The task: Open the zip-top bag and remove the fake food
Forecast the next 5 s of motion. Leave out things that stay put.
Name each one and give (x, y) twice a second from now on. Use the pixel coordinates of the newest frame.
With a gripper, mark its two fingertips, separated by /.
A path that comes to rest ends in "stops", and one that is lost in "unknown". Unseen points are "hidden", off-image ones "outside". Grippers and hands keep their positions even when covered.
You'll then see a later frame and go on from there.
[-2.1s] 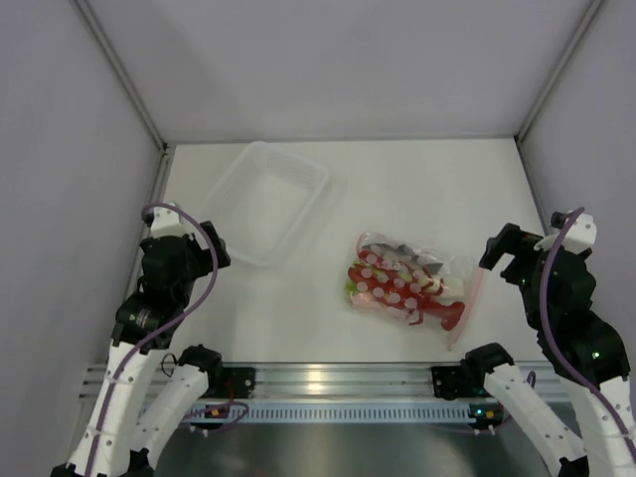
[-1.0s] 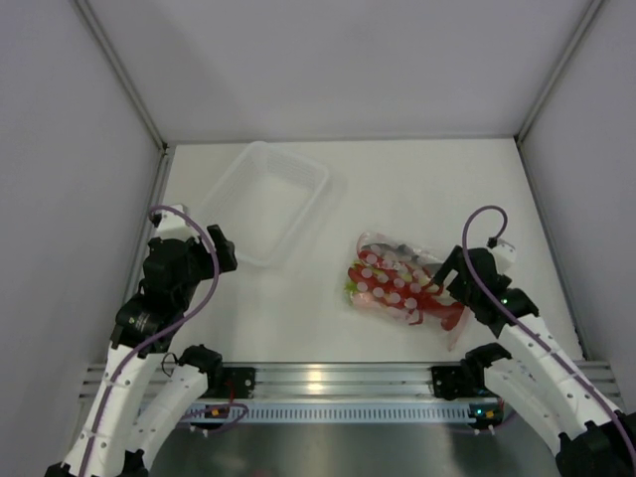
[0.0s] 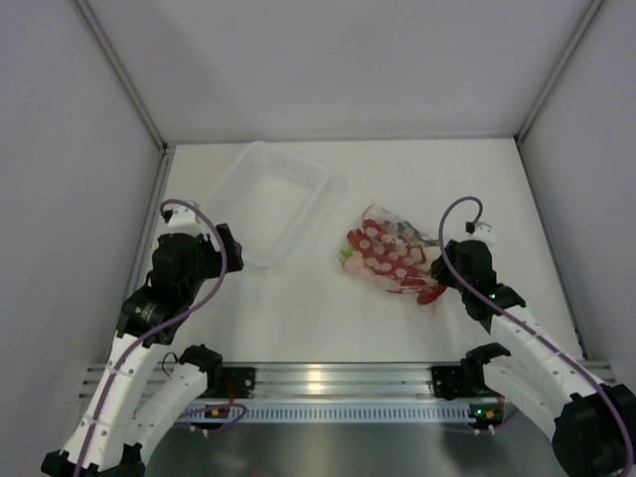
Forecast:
clear polka-dot zip-top bag of fake food: (397, 257) (379, 250) (370, 253) (368, 263) (366, 272) (369, 283) (364, 283) (356, 274) (349, 273) (344, 270) (354, 270)
robot's left gripper: (203, 252)/(239, 246) (223, 243)/(257, 237) (232, 204)/(266, 200) (293, 217)/(314, 223) (328, 218)/(344, 241) (365, 245)/(366, 253) (356, 241)/(358, 249) (337, 236)/(341, 248) (322, 239)/(326, 251) (317, 237)/(322, 250) (317, 230)/(323, 241)
robot's right gripper: (434, 263)/(440, 265) (408, 230)/(408, 230) (388, 216)/(388, 216) (376, 226)/(376, 225) (367, 246)/(367, 246) (366, 253)/(366, 253) (377, 251)/(387, 231) (421, 214)/(450, 206) (416, 221)/(432, 219) (389, 230)/(395, 230) (393, 231)/(394, 231)

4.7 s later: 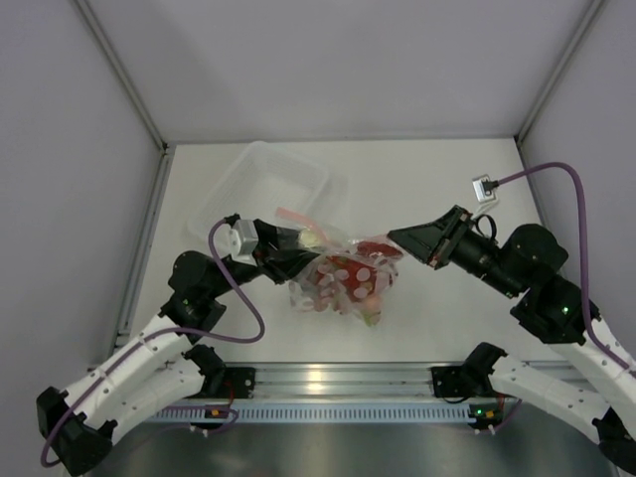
clear polka-dot zip-top bag of fake food: (344, 268) (363, 272) (382, 276) (381, 288) (377, 297) (374, 298) (372, 298) (372, 299) (372, 297) (379, 292) (387, 288)
robot's left gripper: (318, 234)/(324, 246) (321, 230)/(327, 241) (304, 216)/(328, 242) (348, 213)/(355, 254) (369, 242)/(366, 272) (376, 263)/(376, 263) (372, 266)/(372, 266) (372, 266)/(372, 269) (376, 232)/(377, 259) (383, 249)/(382, 254) (379, 244)/(379, 244)
robot's right gripper: (388, 231)/(391, 231) (397, 232)/(398, 231) (387, 231)/(389, 229) (378, 253)/(379, 250) (376, 260)/(377, 257) (381, 256)/(384, 247) (388, 266)/(391, 260) (384, 259)/(384, 259) (378, 258)/(378, 258) (377, 259)/(377, 259) (395, 246)/(395, 246)

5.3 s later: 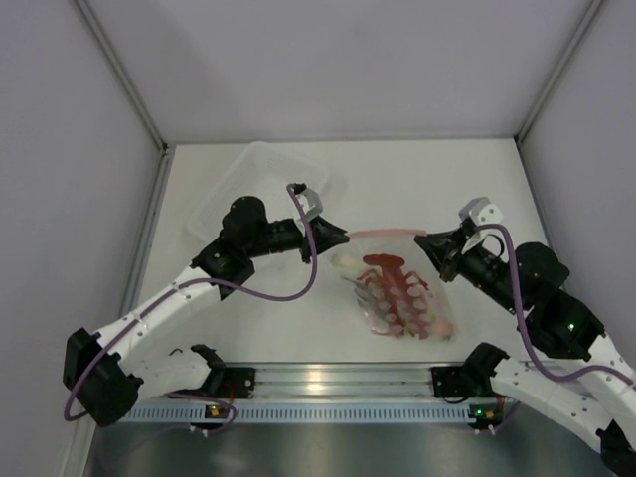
clear polka-dot zip-top bag of fake food: (393, 284) (391, 271) (395, 290) (400, 295) (399, 295) (399, 295) (398, 289) (392, 273) (378, 267) (368, 267) (370, 259)
robot's left gripper: (348, 235)/(348, 235) (316, 225)/(317, 225) (315, 203)/(335, 215) (332, 226)/(351, 228) (349, 242)/(365, 232) (358, 249)/(366, 244) (360, 246)/(360, 246) (372, 225)/(372, 225) (375, 228)/(375, 228) (374, 228)/(374, 228) (364, 214)/(364, 214)
robot's right gripper: (417, 235)/(417, 235) (426, 237)/(426, 237) (414, 245)/(414, 245) (408, 243)/(408, 243) (403, 240)/(403, 240) (402, 240)/(402, 240) (400, 244)/(400, 244) (419, 239)/(435, 230) (415, 215)/(442, 211) (393, 223)/(412, 217) (402, 239)/(409, 237)

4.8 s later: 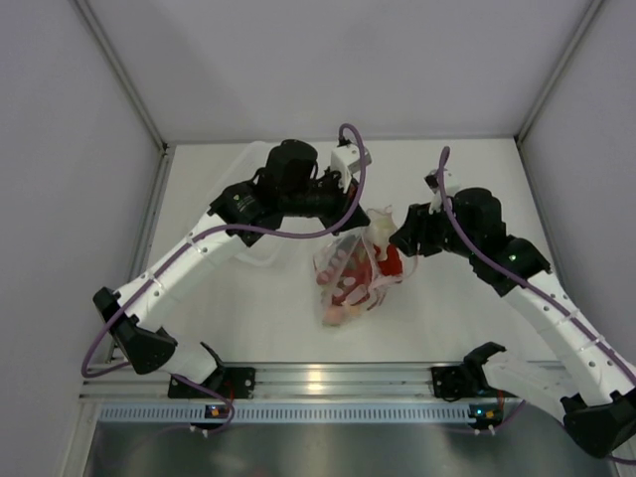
clear polka-dot zip-top bag of fake food: (362, 266) (383, 249) (405, 231) (406, 238) (402, 250) (394, 251) (385, 252) (382, 253) (391, 253) (401, 251) (413, 249)
robot's left gripper: (368, 220)/(368, 220) (360, 208)/(360, 208) (354, 200)/(354, 200) (331, 228)/(331, 228) (312, 220)/(324, 220) (366, 240)/(376, 242) (358, 251)/(367, 249) (347, 272)/(364, 267) (358, 273)/(383, 280) (355, 269)/(385, 279) (362, 279)/(390, 288)
robot's right gripper: (391, 238)/(406, 233) (418, 234)/(418, 234) (461, 180)/(461, 180) (426, 211)/(426, 211) (405, 203)/(405, 203) (387, 201)/(387, 201) (379, 210)/(379, 210) (375, 216)/(375, 216) (371, 224)/(372, 224) (371, 232)/(372, 232) (377, 248)/(377, 248)

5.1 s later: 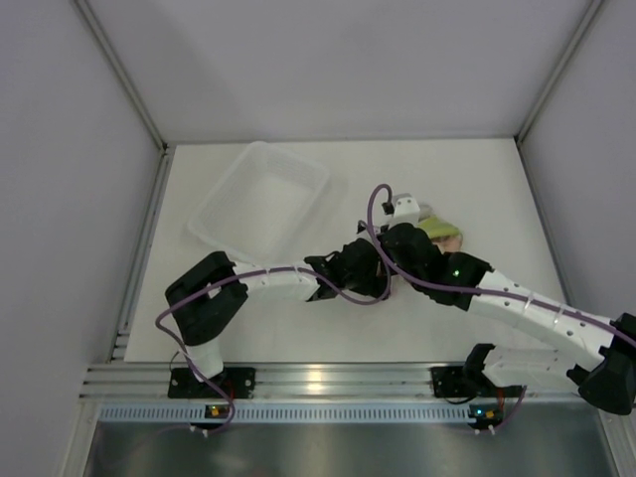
clear polka-dot zip-top bag of fake food: (414, 248) (419, 249) (422, 254) (416, 257) (393, 269) (351, 283) (355, 295) (386, 304) (406, 308) (420, 289) (432, 277)
robot's left gripper: (363, 281)/(390, 290) (369, 282)/(398, 291) (382, 276)/(402, 282) (381, 277)/(400, 283) (328, 280)/(355, 290) (288, 259)/(321, 273) (303, 276)/(330, 294) (336, 293)/(357, 308) (355, 306)/(372, 317) (371, 292)/(385, 302) (382, 294)/(391, 300)
robot's right gripper: (378, 251)/(378, 251) (382, 263)/(382, 263) (390, 261)/(390, 261) (392, 261)/(392, 261) (350, 265)/(350, 265) (321, 245)/(321, 245) (333, 262)/(333, 262) (344, 273)/(344, 273) (351, 281)/(351, 281) (360, 281)/(360, 281) (370, 282)/(370, 282)

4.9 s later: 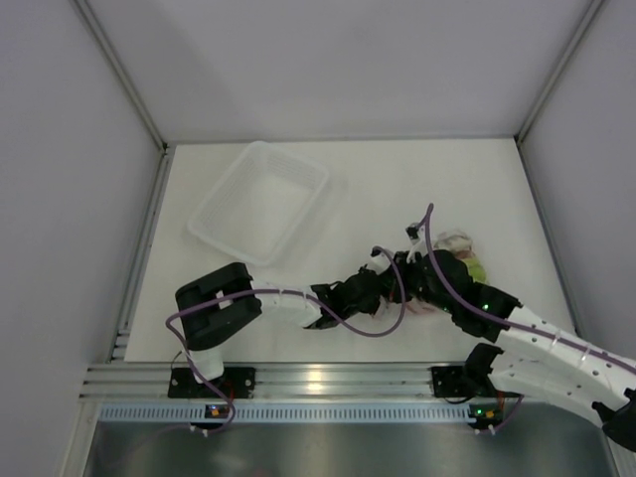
clear polka-dot zip-top bag of fake food: (432, 276) (431, 280) (429, 283) (426, 282) (422, 281) (413, 284) (396, 283) (387, 285) (380, 286) (385, 294) (396, 304)
robot's left gripper: (381, 293)/(391, 300) (379, 299)/(387, 305) (378, 300)/(385, 305) (374, 311)/(374, 311) (368, 311)/(368, 311) (340, 289)/(360, 296) (313, 298)/(342, 301) (331, 288)/(342, 286) (337, 272)/(337, 272) (347, 287)/(360, 292) (362, 269)/(371, 276)
robot's right gripper: (369, 281)/(369, 281) (379, 280)/(379, 280) (391, 278)/(391, 278) (406, 257)/(406, 257) (397, 259)/(398, 259) (386, 257)/(386, 257) (378, 245)/(378, 245) (378, 249)/(378, 249) (401, 249)/(401, 249) (407, 257)/(407, 257) (408, 263)/(408, 263)

